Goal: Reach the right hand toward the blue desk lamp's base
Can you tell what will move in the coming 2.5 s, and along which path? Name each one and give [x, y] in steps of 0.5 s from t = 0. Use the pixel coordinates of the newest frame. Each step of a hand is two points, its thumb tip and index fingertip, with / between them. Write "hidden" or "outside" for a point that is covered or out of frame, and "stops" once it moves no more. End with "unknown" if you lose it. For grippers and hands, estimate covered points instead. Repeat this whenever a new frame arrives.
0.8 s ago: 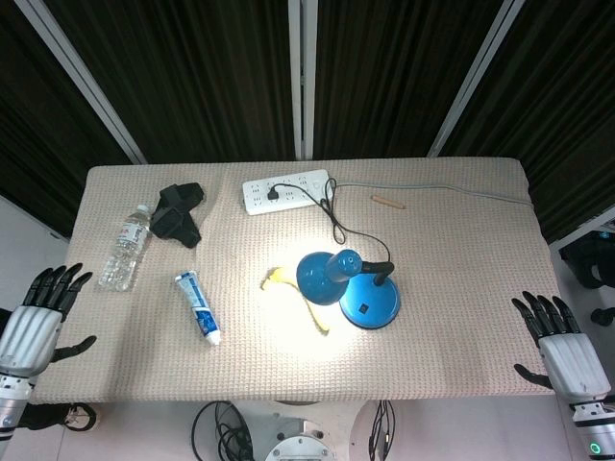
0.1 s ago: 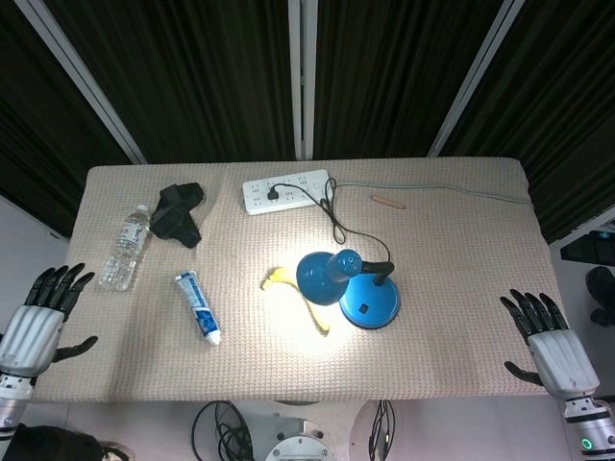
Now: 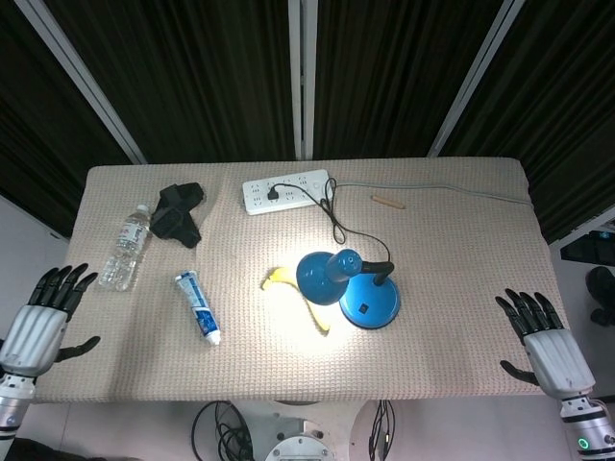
left robot hand: [99, 338]/[97, 274] [97, 340]/[95, 275] [95, 340]/[91, 276] [91, 338]/[87, 273] stops
right robot hand: [501, 362]/[496, 298] [461, 361]/[444, 307] [407, 353]/[384, 317] [385, 345]/[363, 311] [386, 341]/[361, 307] [387, 339]/[362, 306]

